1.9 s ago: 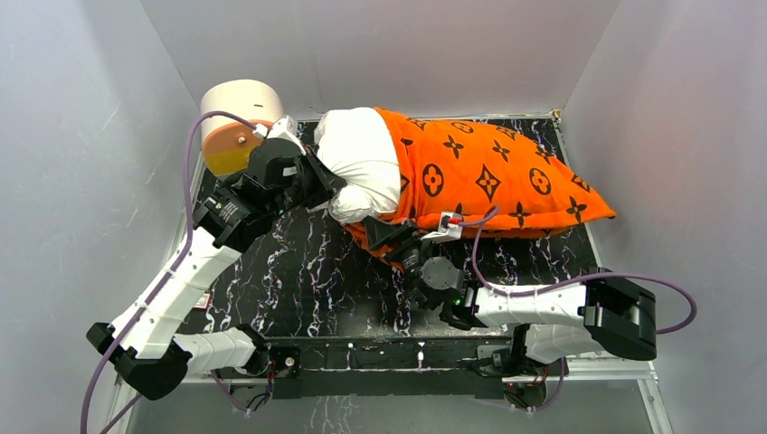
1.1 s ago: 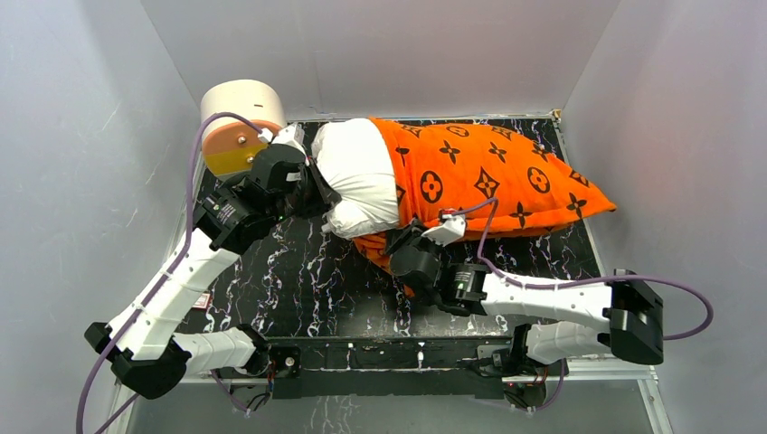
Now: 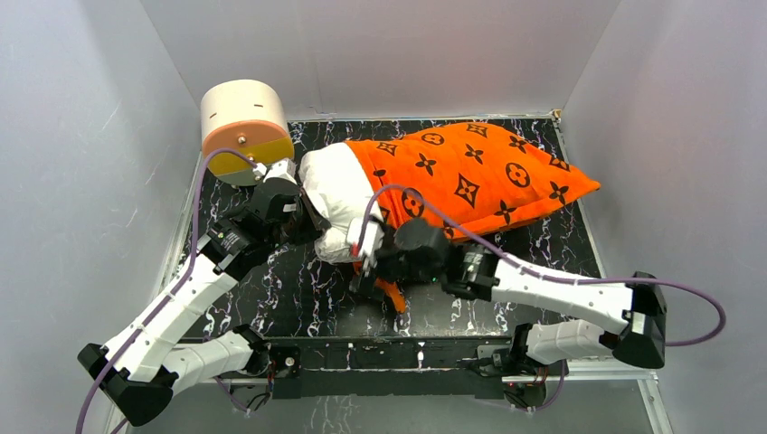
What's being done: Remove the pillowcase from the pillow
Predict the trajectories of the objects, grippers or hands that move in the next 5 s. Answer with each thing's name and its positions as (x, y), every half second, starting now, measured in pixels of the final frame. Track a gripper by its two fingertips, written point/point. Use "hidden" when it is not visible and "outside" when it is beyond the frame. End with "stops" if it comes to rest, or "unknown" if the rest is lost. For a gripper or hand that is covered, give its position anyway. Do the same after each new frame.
white pillow: (431, 189) (431, 189) (431, 187) (436, 175) (436, 174) (435, 174) (433, 175) (425, 179) (423, 180) (426, 190) (425, 208)
robot's left gripper: (327, 223)/(329, 223) (331, 222)/(333, 221) (296, 212)/(328, 196) (278, 232)/(309, 210) (302, 218)/(315, 191) (317, 225)/(324, 202) (321, 221)/(325, 198) (340, 248)/(346, 230) (332, 249)/(344, 224) (278, 245)/(298, 218) (275, 228)/(300, 207)
robot's right gripper: (350, 278)/(360, 240) (329, 249)/(339, 213) (342, 214)/(342, 214) (349, 183)/(349, 183) (346, 183)/(346, 183) (341, 181)/(341, 181) (337, 181)/(337, 181) (320, 188)/(320, 188) (327, 176)/(327, 176) (341, 214)/(341, 214) (325, 278)/(343, 251)

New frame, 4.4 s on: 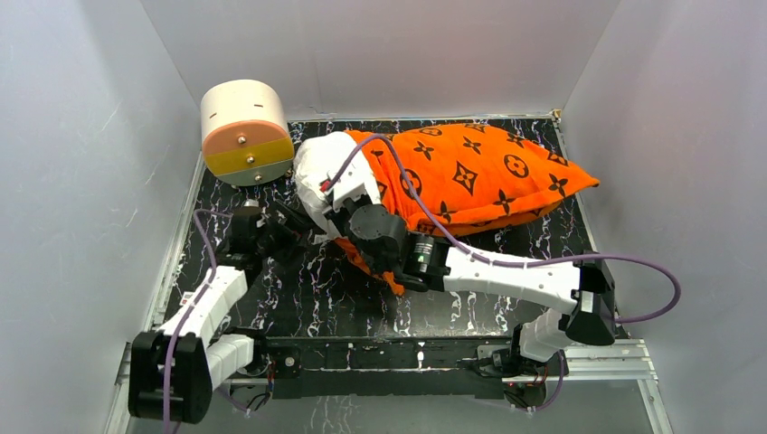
white pillow: (427, 185) (425, 203) (424, 215) (424, 215) (425, 217) (424, 221) (421, 224) (428, 239) (434, 250) stops
orange patterned pillowcase: (463, 181) (465, 195) (467, 205) (468, 205) (471, 206) (472, 209) (467, 212) (475, 223) (479, 231) stops
robot's left gripper: (306, 248)/(320, 221) (252, 222)/(277, 198) (296, 227)/(317, 209) (325, 224)/(333, 214) (321, 222)/(321, 221) (315, 228)/(316, 227) (309, 232)/(314, 230) (312, 211)/(327, 193) (326, 225)/(329, 222) stops
robot's right gripper: (336, 190)/(336, 190) (329, 259)/(344, 243) (347, 236)/(376, 212) (386, 222)/(396, 219) (431, 211)/(431, 211) (431, 204)/(449, 202) (365, 176)/(382, 170) (390, 224)/(400, 224) (380, 212)/(404, 209) (369, 198)/(396, 186) (398, 185)/(398, 185)

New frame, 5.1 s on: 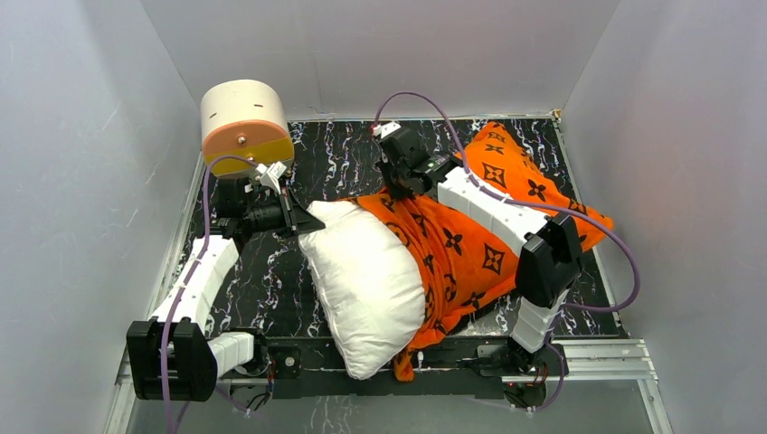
white pillow: (429, 252) (429, 246) (422, 240) (421, 233) (421, 226) (421, 220) (421, 218) (420, 214) (416, 202) stops
orange patterned pillowcase: (477, 233) (490, 233) (481, 228) (477, 224) (473, 220) (470, 216) (470, 213) (469, 208) (463, 197) stops
robot's left gripper: (323, 226)/(324, 226) (315, 214)/(316, 213) (310, 202)/(311, 202) (285, 189)/(307, 170) (288, 235)/(310, 219) (324, 266)/(335, 257) (329, 250)/(330, 249) (327, 247)/(328, 246) (312, 229)/(313, 228) (303, 223)/(305, 222) (302, 223)/(304, 222)
robot's right gripper: (395, 188)/(395, 188) (441, 163)/(441, 163) (439, 171)/(462, 172) (431, 212)/(450, 218) (423, 199)/(441, 210) (423, 202)/(443, 210) (446, 241)/(467, 252) (446, 265)/(454, 274) (482, 232)/(482, 232) (473, 223)/(487, 231) (439, 247)/(451, 263)

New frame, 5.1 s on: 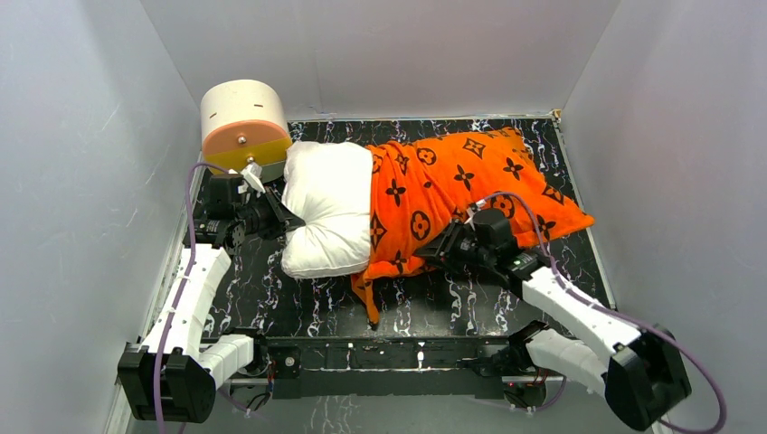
white pillow: (412, 205) (412, 196) (407, 199) (405, 200) (405, 199) (403, 198) (398, 201) (394, 205) (397, 220) (397, 224) (390, 234)
orange patterned pillowcase: (461, 201) (460, 189) (457, 194) (457, 195) (460, 190) (461, 184) (455, 191) (453, 201) (461, 210) (461, 211) (449, 210)
robot's left gripper: (302, 223)/(304, 222) (303, 225)/(304, 224) (299, 220)/(301, 219) (299, 221)/(301, 220) (295, 224)/(297, 223) (292, 223)/(294, 221) (282, 224)/(284, 223) (277, 228)/(287, 223) (263, 178)/(296, 169) (318, 174)/(345, 174) (326, 204)/(328, 204)
robot's right gripper: (415, 252)/(420, 257) (463, 232)/(463, 232) (457, 221)/(482, 229) (414, 254)/(431, 267) (431, 249)/(431, 249) (471, 232)/(471, 232) (448, 170)/(473, 175) (388, 177)/(414, 175) (403, 219)/(417, 220) (405, 221)/(419, 222) (400, 207)/(424, 206)

